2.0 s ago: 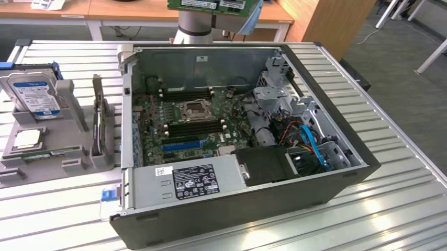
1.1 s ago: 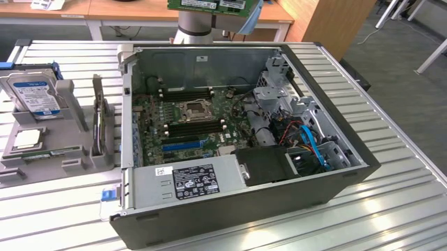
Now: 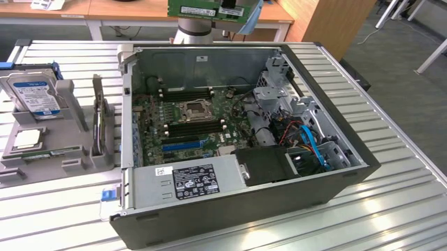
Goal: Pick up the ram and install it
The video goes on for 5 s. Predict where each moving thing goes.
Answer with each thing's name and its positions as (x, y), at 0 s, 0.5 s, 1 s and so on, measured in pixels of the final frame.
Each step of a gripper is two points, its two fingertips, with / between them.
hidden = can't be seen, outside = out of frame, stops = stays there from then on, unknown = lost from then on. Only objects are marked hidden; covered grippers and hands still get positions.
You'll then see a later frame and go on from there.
green RAM stick: (209, 11) (208, 16) (208, 22) (207, 27) (207, 33) (207, 38) (207, 45) (206, 49) (206, 55) (205, 61) (205, 66)
black robot gripper: (228, 8)/(228, 6) (228, 13)/(227, 11) (227, 19)/(226, 17) (226, 24)/(226, 22) (226, 30)/(225, 28) (225, 35)/(224, 33) (224, 43)/(223, 40) (224, 47)/(223, 45) (223, 52)/(223, 50) (223, 59)/(222, 56) (222, 64)/(222, 62)

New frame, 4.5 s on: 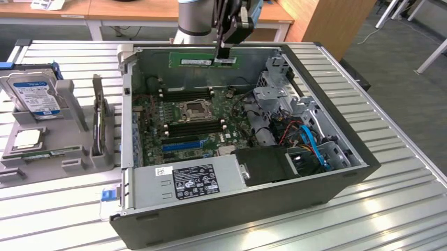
green RAM stick: (205, 61) (205, 66) (205, 71) (205, 77) (204, 81) (204, 85) (203, 89) (203, 94) (203, 98) (203, 103) (203, 107)
black robot gripper: (223, 59)/(222, 56) (222, 64)/(222, 62) (222, 69)/(221, 67) (221, 75)/(221, 73) (221, 79)/(220, 76) (220, 83)/(220, 81) (220, 87)/(219, 85) (220, 92)/(219, 90) (220, 96)/(219, 94) (219, 101)/(219, 99) (219, 105)/(219, 103)

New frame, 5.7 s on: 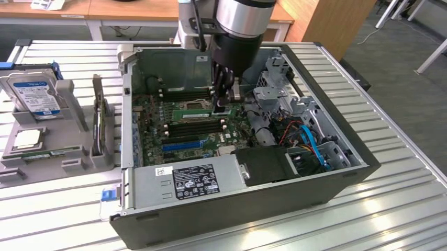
black robot gripper: (219, 112)/(219, 110) (219, 115)/(218, 113) (219, 117)/(218, 115) (219, 117)/(218, 115) (218, 116)/(217, 114) (217, 113)/(216, 111) (216, 111)/(215, 109) (215, 108)/(214, 106) stops

